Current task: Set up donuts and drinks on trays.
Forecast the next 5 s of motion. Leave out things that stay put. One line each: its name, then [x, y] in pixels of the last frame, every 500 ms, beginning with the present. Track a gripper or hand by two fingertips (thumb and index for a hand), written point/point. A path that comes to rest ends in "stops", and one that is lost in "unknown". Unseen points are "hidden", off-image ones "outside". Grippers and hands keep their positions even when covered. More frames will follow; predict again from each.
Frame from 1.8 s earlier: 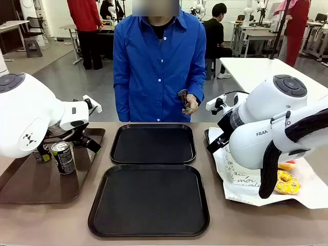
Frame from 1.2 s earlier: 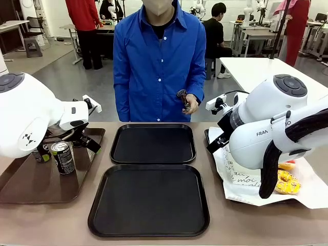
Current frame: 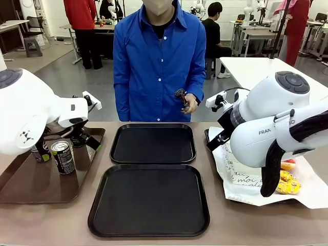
metal tongs: [183, 99] [182, 99] [182, 99] [181, 100] [181, 100] [181, 101] [181, 102] [182, 103] [212, 104] [246, 106] [263, 111]
hand on the right: [187, 104]/[182, 111] [186, 104]/[182, 111] [185, 104]/[181, 112] [185, 104]/[181, 112] [185, 104]/[181, 112] [185, 104]/[181, 112] [185, 105]/[182, 113] [186, 105]/[183, 114] [214, 104]/[217, 111] [246, 103]/[255, 109] [263, 108]/[271, 115]
robot's left gripper: [98, 148]/[81, 136] [89, 143]/[72, 128] [79, 151]/[62, 135] [81, 127]/[65, 121] [14, 76]/[20, 93] outside outside outside outside stops
robot's right gripper: [227, 136]/[210, 147] [244, 122]/[225, 136] [268, 132]/[249, 150] [269, 129]/[249, 135] [306, 130]/[301, 111] outside outside outside outside stops

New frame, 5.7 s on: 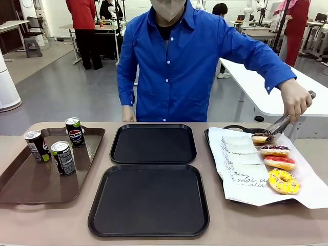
chocolate donut: [263, 139] [260, 124] [254, 113] [224, 104] [194, 96] [159, 93] [147, 105] [147, 111] [152, 128] [176, 182] [180, 205]
white printed paper holder: [238, 145] [238, 145] [238, 145] [202, 134] [166, 122] [148, 114] [147, 115] [148, 119] [155, 136] [174, 189] [178, 210]
metal tongs: [287, 118] [276, 111] [258, 109] [234, 105] [209, 101] [183, 99] [176, 103] [182, 102] [195, 101] [202, 103] [203, 104]
hand on the left: [135, 121]/[131, 126] [167, 111]/[172, 113] [222, 134]/[227, 137] [190, 123]/[192, 129] [159, 112]/[156, 120] [141, 103]/[139, 111] [139, 102]/[137, 110] [140, 105]/[138, 113] [143, 122]/[143, 132] [161, 171]/[161, 185] [162, 195]/[163, 211]
hand on the right: [287, 115]/[294, 122] [274, 105]/[283, 111] [257, 106]/[265, 112] [235, 103]/[240, 109] [214, 99]/[215, 107] [191, 97]/[190, 105] [182, 100]/[180, 107] [186, 102]/[182, 109] [194, 106]/[189, 113] [199, 104]/[195, 112] [199, 104]/[195, 112]
robot's left gripper: outside [10, 113]/outside [56, 132]/[30, 133] [71, 142]/[45, 137] [70, 141]/[44, 137] [70, 143]/[44, 138] [73, 148]/[46, 145] [73, 153]/[47, 151] [71, 154]/[59, 154] [69, 155]/[64, 155] [71, 156]/[58, 155]

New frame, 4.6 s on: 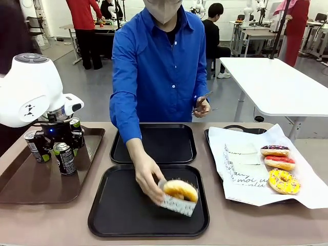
black Pepsi can: [65, 159] [61, 161] [57, 142] [40, 128] [26, 130] [31, 133] [59, 141] [103, 151] [126, 158] [130, 160] [130, 163]
chocolate donut: [180, 193] [180, 209] stops
dark sprinkled donut: [275, 151] [275, 151] [275, 151] [275, 151] [275, 151] [275, 151] [275, 151] [275, 151] [275, 151] [274, 151] [271, 144]
white printed paper holder: [177, 200] [178, 213] stops
metal tongs: [203, 104] [203, 104] [195, 101] [189, 99] [185, 99] [188, 99] [210, 99] [251, 108] [285, 122] [298, 127] [292, 122]
hand on the left: [165, 181]/[165, 196] [161, 199]/[162, 215] [144, 138]/[145, 144] [130, 112]/[129, 115] outside outside outside outside outside outside outside
hand on the right: [200, 104]/[196, 112] [199, 104]/[195, 112] [193, 105]/[188, 112] [187, 106]/[182, 111] [183, 105]/[177, 111] [185, 105]/[179, 110] [208, 104]/[209, 109] [250, 105]/[260, 111] [284, 117]/[294, 125] [297, 124]/[303, 134] [291, 117]/[298, 125]
robot's left gripper: [67, 155]/[66, 155] [71, 157]/[55, 156] [72, 137]/[54, 133] [52, 121]/[31, 119] [41, 126]/[19, 123] [42, 127]/[20, 124] [70, 135]/[50, 131] [118, 150]/[102, 143] [143, 160]/[128, 151] [143, 159]/[128, 151] [142, 162]/[128, 155]

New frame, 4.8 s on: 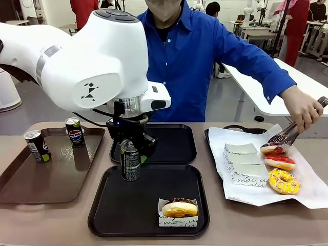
black Pepsi can: [131, 160] [129, 168] [130, 178] [129, 182] stops
dark sprinkled donut: [274, 150] [267, 135] [252, 116] [244, 105] [241, 101] [222, 97] [192, 93] [165, 96] [149, 101] [150, 107] [160, 118]
white printed paper holder: [241, 154] [241, 154] [241, 154] [238, 151] [232, 146] [202, 135] [155, 122] [147, 117] [148, 114] [150, 115] [160, 126]
metal tongs: [296, 126] [286, 116] [256, 109] [240, 107] [235, 107] [221, 105] [201, 102] [186, 101] [177, 102] [185, 101] [203, 98]
hand on the left: outside outside [174, 125]/[179, 126] [188, 128]/[191, 132] [211, 134]/[212, 143] [192, 125]/[191, 136] [145, 107]/[144, 118] [138, 104]/[137, 114] [140, 102]/[139, 112] [141, 104]/[142, 114] [149, 116]/[152, 127]
hand on the right: [295, 122]/[301, 132] [284, 110]/[294, 116] [251, 107]/[259, 114] [235, 106]/[241, 114] [231, 105]/[235, 115] [220, 104]/[222, 113] [205, 101]/[204, 110] [191, 100]/[188, 107] [181, 100]/[178, 105] [186, 100]/[183, 107] [199, 101]/[197, 109]
robot's left gripper: [143, 160]/[128, 152] [140, 168]/[127, 162] [140, 181]/[127, 175] [139, 181]/[126, 174] [140, 180]/[124, 169] [142, 176]/[122, 164] [143, 173]/[121, 159] [141, 173]/[118, 159] [122, 143]/[98, 137] [54, 122]/[26, 127] [34, 125]/[6, 131]

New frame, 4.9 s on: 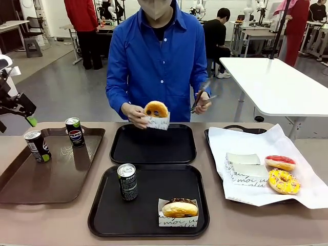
black Pepsi can: [38, 147] [38, 147] [38, 147] [38, 147] [38, 147] [38, 147] [38, 147] [38, 147] [39, 147] [35, 139] [11, 131]
dark sprinkled donut: [156, 112] [179, 142] [177, 144] stops
white printed paper holder: [156, 120] [177, 149] stops
metal tongs: [202, 98] [208, 97] [205, 97] [202, 96] [199, 96] [201, 97] [224, 101] [263, 116] [306, 133] [305, 144] [305, 133]
hand on the left: [145, 111]/[148, 121] [166, 139]/[169, 147] [152, 118]/[153, 127] [128, 115]/[126, 122] [117, 120]/[113, 125] outside outside outside outside [130, 122]/[127, 127] [130, 121]/[126, 126]
hand on the right: [199, 100]/[196, 109] [201, 101]/[199, 110] [198, 101]/[196, 109] [193, 98]/[191, 107] [189, 96]/[187, 105] [191, 97]/[188, 105] [218, 100]/[218, 110] [261, 113]/[265, 122] [306, 127]/[315, 137] [303, 141]/[311, 152] [304, 128]/[311, 137]
robot's left gripper: [34, 125]/[6, 131] [36, 124]/[8, 129] [32, 121]/[3, 128] [37, 123]/[10, 126] [43, 129]/[17, 131] [47, 136]/[21, 137] [48, 139]/[23, 140] [39, 145]/[38, 145] [39, 144]/[38, 144] [42, 135]/[26, 136] [18, 125]/outside

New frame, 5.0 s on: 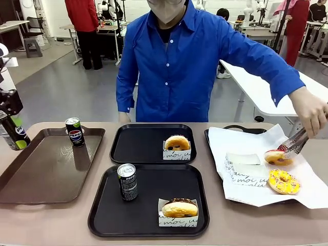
black Pepsi can: [11, 131] [36, 120] [60, 110] [87, 118] [109, 127] [64, 147] [12, 162] [8, 165] [3, 167] [43, 141] [38, 144]
red glazed donut: [279, 158] [270, 137] [260, 117] [251, 108] [238, 100] [200, 91] [166, 89] [158, 99] [150, 108] [168, 143] [178, 170]
white printed paper holder: [244, 164] [244, 164] [244, 164] [239, 161] [213, 146] [167, 124] [144, 116] [147, 116] [150, 116] [168, 152] [178, 178]
metal tongs: [305, 133] [281, 123] [257, 113] [248, 107] [238, 103] [212, 98] [190, 93] [188, 90] [187, 87] [201, 89] [204, 89]
hand on the left: [130, 121]/[126, 126] [162, 123]/[164, 127] [194, 126]/[201, 128] [213, 138]/[218, 147] [202, 133]/[204, 146] [157, 113]/[157, 124] [136, 105]/[134, 114] [137, 106]/[136, 114] [138, 106]/[138, 114] [154, 139]/[154, 150] [163, 165]/[163, 180]
hand on the right: [304, 128]/[311, 137] [278, 119]/[285, 127] [252, 110]/[259, 116] [244, 105]/[250, 111] [236, 104]/[238, 111] [215, 100]/[214, 108] [197, 93]/[196, 101] [196, 91]/[194, 100] [195, 89]/[193, 98] [202, 92]/[200, 100] [202, 91]/[201, 100]
robot's left gripper: [18, 125]/outside [23, 124]/[4, 125] [67, 106]/[52, 106] [99, 113]/[85, 112] [115, 125]/[103, 123] [92, 139]/[80, 135] outside [0, 166]/outside [2, 166]/outside [52, 135]/[43, 128] [50, 137]/[42, 131]

